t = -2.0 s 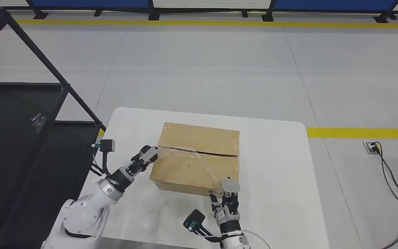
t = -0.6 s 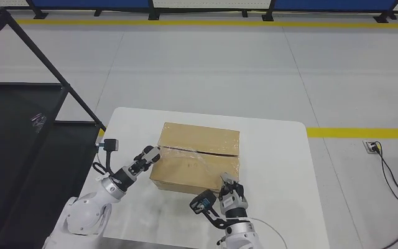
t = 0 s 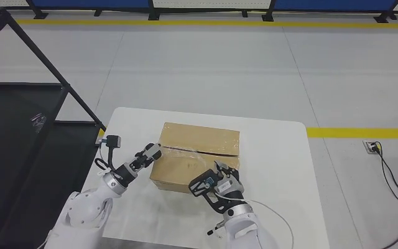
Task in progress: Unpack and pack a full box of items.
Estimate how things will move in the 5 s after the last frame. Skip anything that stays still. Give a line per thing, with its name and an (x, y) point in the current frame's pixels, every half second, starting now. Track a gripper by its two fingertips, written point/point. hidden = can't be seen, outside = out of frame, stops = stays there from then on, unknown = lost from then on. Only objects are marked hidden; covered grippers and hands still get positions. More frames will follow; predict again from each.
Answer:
robot's left gripper: (157, 148)/(158, 145) (169, 146)/(168, 137) (180, 146)/(184, 136) (186, 146)/(191, 136) stops
robot's right gripper: (216, 160)/(217, 159) (215, 158)/(215, 157) (214, 156)/(214, 155) (215, 154)/(216, 153) (215, 166)/(235, 151) (223, 179)/(249, 148) (221, 185)/(241, 151) (224, 185)/(243, 152) (230, 186)/(239, 158) (227, 189)/(228, 162) (224, 179)/(222, 167)

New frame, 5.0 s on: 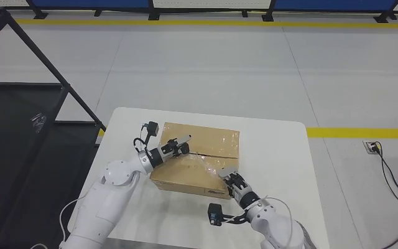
robot's right gripper: (224, 179)/(222, 167) (226, 185)/(221, 168) (222, 181)/(218, 169) (224, 173)/(224, 172) (217, 165)/(217, 165) (218, 161)/(218, 161) (219, 159)/(219, 159) (220, 160)/(220, 159) (222, 162)/(223, 162) (226, 164)/(226, 164) (222, 177)/(238, 153)

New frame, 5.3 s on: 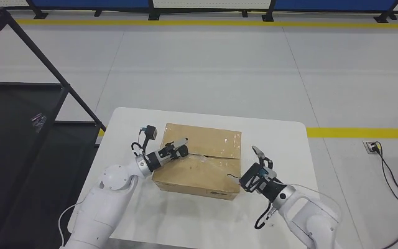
robot's left gripper: (185, 149)/(186, 139) (185, 149)/(186, 139) (184, 148)/(185, 138) (184, 147)/(185, 137) (184, 147)/(185, 137) (185, 147)/(186, 138) (189, 148)/(190, 140) (192, 149)/(194, 140) stops
robot's right gripper: (227, 178)/(255, 145) (231, 175)/(262, 141) (220, 192)/(241, 153) (213, 191)/(226, 158) (216, 173)/(216, 173) (211, 164)/(211, 163) (215, 162)/(215, 162) (218, 164)/(218, 163) (216, 174)/(239, 143) (222, 171)/(252, 137) (209, 185)/(225, 155)

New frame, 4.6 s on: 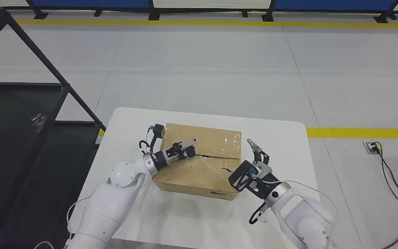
robot's left gripper: (192, 149)/(194, 139) (192, 148)/(194, 139) (191, 147)/(192, 138) (192, 147)/(192, 138) (191, 148)/(192, 139) (193, 146)/(193, 138) (196, 144)/(198, 136) (220, 140)/(230, 133) (247, 140)/(262, 138) (213, 122)/(220, 122) (176, 140)/(180, 141)
robot's right gripper: (221, 171)/(251, 138) (209, 182)/(223, 155) (210, 172)/(219, 147) (210, 163)/(230, 137) (215, 166)/(240, 138) (209, 169)/(234, 140) (218, 170)/(246, 142) (232, 176)/(264, 152) (231, 180)/(262, 152) (231, 183)/(257, 151) (245, 175)/(281, 149)

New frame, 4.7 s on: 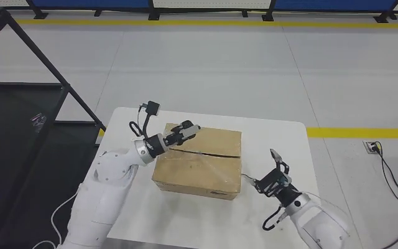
robot's left gripper: (193, 127)/(199, 127) (178, 147)/(178, 149) (195, 165)/(198, 155) (203, 163)/(211, 149) (204, 162)/(213, 149) (204, 156)/(213, 143) (201, 149)/(214, 138) (197, 142)/(212, 133) (186, 132)/(199, 123) (172, 141)/(179, 132) (162, 150)/(165, 140)
robot's right gripper: (240, 177)/(273, 148) (241, 178)/(275, 150) (236, 183)/(269, 154) (240, 183)/(272, 155) (238, 181)/(269, 153) (235, 181)/(265, 152) (235, 181)/(265, 152) (236, 182)/(265, 154) (230, 180)/(258, 150) (216, 177)/(240, 143) (204, 174)/(232, 142)

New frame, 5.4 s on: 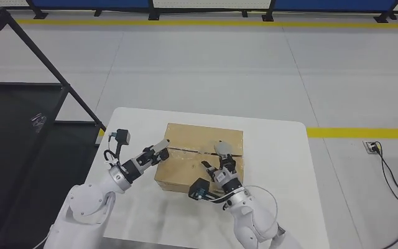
brown cardboard box: (201, 160) (201, 160) (201, 161) (204, 161) (206, 162) (208, 163) (211, 164) stops
clear packing tape strip: (200, 151) (200, 151) (203, 151) (206, 152) (209, 153) (211, 154) (218, 152) (229, 148) (238, 146) (247, 146) (259, 140)
robot's left gripper: (165, 149)/(167, 140) (167, 149)/(170, 140) (173, 146)/(174, 135) (184, 148)/(186, 138) (196, 151)/(196, 140) (199, 155)/(202, 144) (199, 156)/(202, 145) (198, 156)/(201, 145) stops
robot's right gripper: (202, 164)/(222, 141) (210, 150)/(214, 144) (218, 149)/(219, 149) (223, 151)/(223, 151) (222, 151)/(223, 150) (224, 149)/(224, 149) (226, 149)/(226, 149) (229, 149)/(229, 148) (230, 148)/(231, 148) (222, 159)/(245, 137) (231, 149)/(263, 128)

